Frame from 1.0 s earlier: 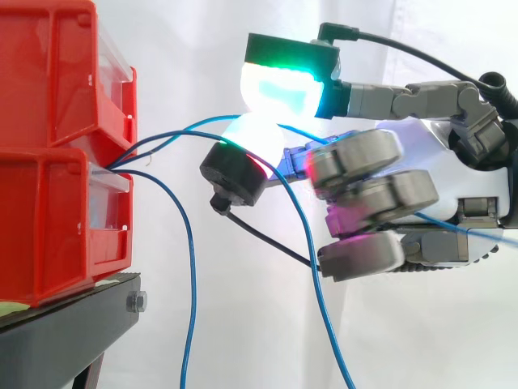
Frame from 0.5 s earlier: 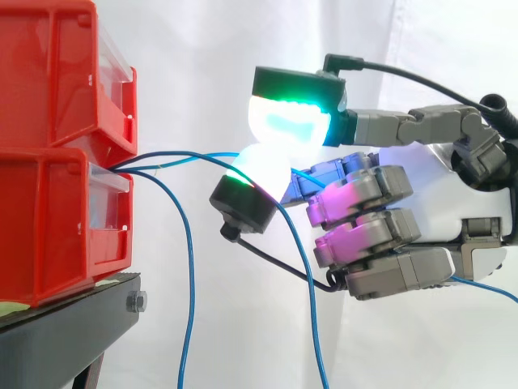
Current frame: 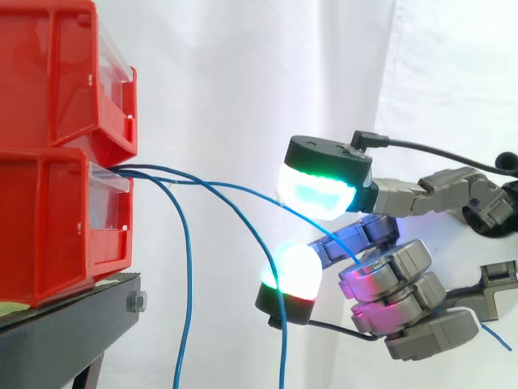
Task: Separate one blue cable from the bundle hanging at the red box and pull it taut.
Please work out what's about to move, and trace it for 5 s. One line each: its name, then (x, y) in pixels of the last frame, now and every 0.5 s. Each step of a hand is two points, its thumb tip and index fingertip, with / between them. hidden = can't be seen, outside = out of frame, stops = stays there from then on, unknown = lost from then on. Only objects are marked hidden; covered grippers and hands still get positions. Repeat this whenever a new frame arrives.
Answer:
blue cable: (329, 233) (316, 223) (308, 205) (303, 168) (299, 160) (298, 191) (299, 185) (305, 162) (306, 159) (306, 161) (307, 167)
blue cable: (248, 224) (244, 227) (241, 229) stops
five-fingered robot hand: (296, 201)/(293, 256) (290, 193)/(290, 251) (287, 175)/(282, 231) (283, 131)/(285, 177) (277, 125)/(281, 166) (268, 162)/(270, 208) (264, 152)/(270, 187) (263, 140)/(273, 162) (264, 129)/(273, 159) (265, 118)/(272, 162) (267, 122)/(269, 169)

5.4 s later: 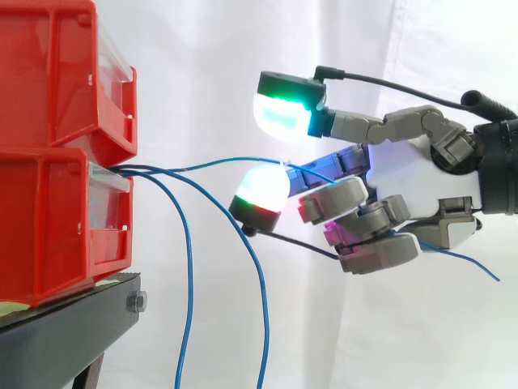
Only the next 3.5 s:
blue cable: (308, 171) (310, 169) (313, 164) (315, 157) stops
five-fingered robot hand: (269, 126)/(267, 175) (266, 140)/(266, 169) (266, 141)/(269, 163) (267, 134)/(273, 157) (267, 128)/(275, 154) (266, 128)/(276, 154) (266, 133)/(277, 156) (266, 134)/(278, 157)

